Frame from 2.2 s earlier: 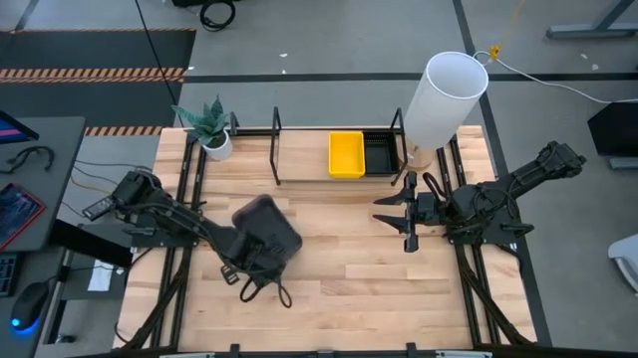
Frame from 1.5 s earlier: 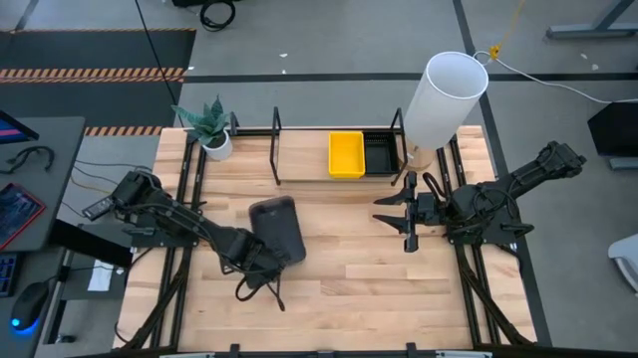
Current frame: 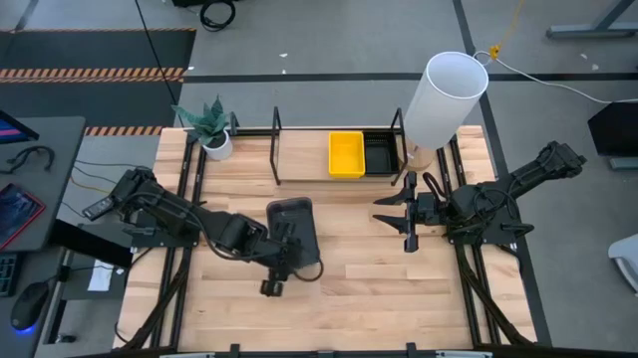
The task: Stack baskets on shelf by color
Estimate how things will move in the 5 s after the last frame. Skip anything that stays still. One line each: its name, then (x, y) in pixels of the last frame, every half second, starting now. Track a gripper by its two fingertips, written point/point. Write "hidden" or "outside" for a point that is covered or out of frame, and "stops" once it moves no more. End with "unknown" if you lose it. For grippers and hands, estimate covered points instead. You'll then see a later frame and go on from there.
stack of gray baskets: (293, 233) (293, 233) (293, 233) (293, 233) (292, 231) (296, 230) (301, 225) (304, 202) (304, 177) (305, 162) (305, 152)
left gripper: (293, 246)/(286, 271) (295, 247)/(290, 271) (296, 248)/(294, 271) (297, 252)/(296, 269) (296, 258)/(296, 264) (298, 258)/(298, 262) (301, 252)/(301, 256) (303, 229)/(303, 233) (303, 203)/(303, 207) (303, 187)/(303, 191) (303, 177)/(303, 181)

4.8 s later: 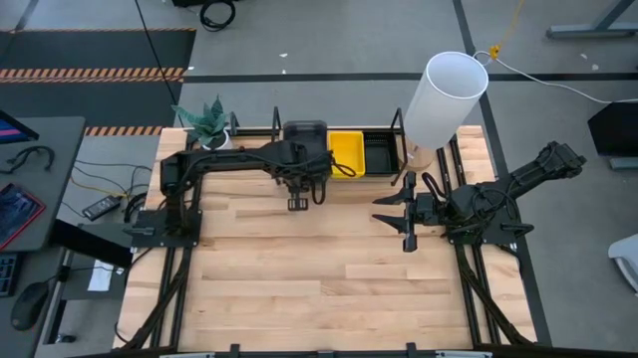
left gripper: (303, 179)/(303, 183) (303, 173)/(303, 177) (303, 170)/(303, 175) (301, 167)/(301, 178) (300, 163)/(300, 181) (299, 159)/(300, 183) (301, 149)/(303, 177) (306, 171)/(308, 195) (283, 179)/(285, 194) (261, 186)/(262, 193) (243, 187)/(243, 191)
right gripper: (372, 202)/(371, 216) (372, 202)/(371, 216) (372, 202)/(371, 216) (372, 202)/(371, 216) (372, 202)/(371, 216) (372, 203)/(371, 217) (373, 204)/(372, 217) (387, 203)/(387, 214) (392, 204)/(392, 212) (398, 205)/(398, 209) (398, 205)/(398, 207)

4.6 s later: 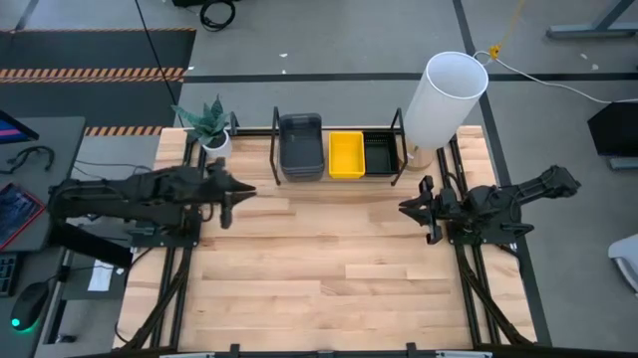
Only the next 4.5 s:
left gripper: (256, 188)/(257, 193) (239, 187)/(239, 190) (245, 192)/(245, 194) stops

